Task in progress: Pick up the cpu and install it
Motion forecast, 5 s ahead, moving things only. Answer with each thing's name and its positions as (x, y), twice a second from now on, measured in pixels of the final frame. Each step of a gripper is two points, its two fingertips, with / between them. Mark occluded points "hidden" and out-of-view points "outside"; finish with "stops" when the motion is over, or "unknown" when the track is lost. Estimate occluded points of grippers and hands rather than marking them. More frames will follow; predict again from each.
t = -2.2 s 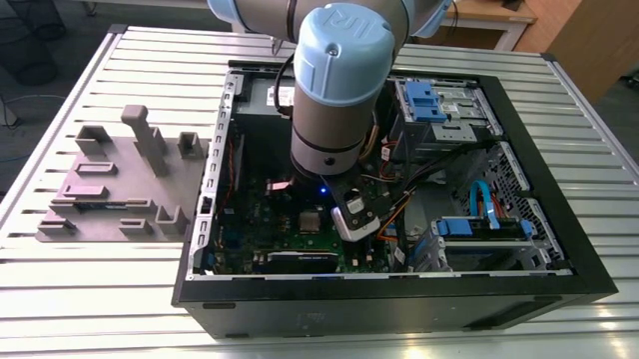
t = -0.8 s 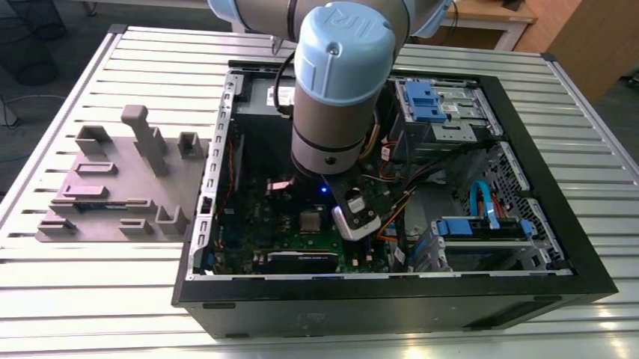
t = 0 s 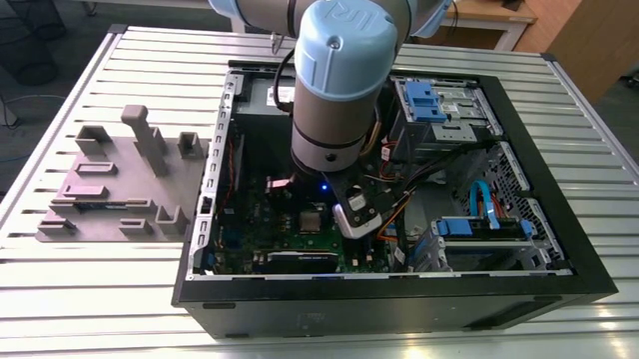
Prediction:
gripper: (330, 222)/(301, 222) (329, 221)/(302, 221) (322, 220)/(310, 220) (316, 220)/(315, 220) (316, 220)/(316, 220) (316, 220)/(316, 220) (316, 220)/(316, 220) (316, 218)/(316, 218) (316, 215)/(316, 215) (317, 212)/(316, 212) (317, 208)/(317, 208)

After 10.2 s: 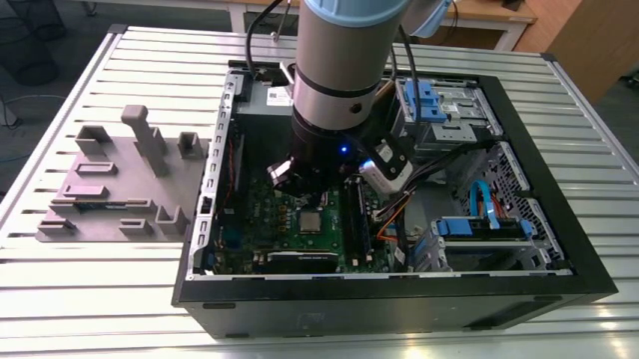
gripper: (316, 203)/(316, 203) (320, 203)/(320, 203) (322, 203)/(322, 203) (322, 203)/(321, 203) (322, 196)/(322, 196) (322, 193)/(321, 193) (321, 194)/(320, 194) (324, 193)/(324, 193) (329, 190)/(329, 191) (332, 187)/(332, 187) (335, 184)/(335, 184)

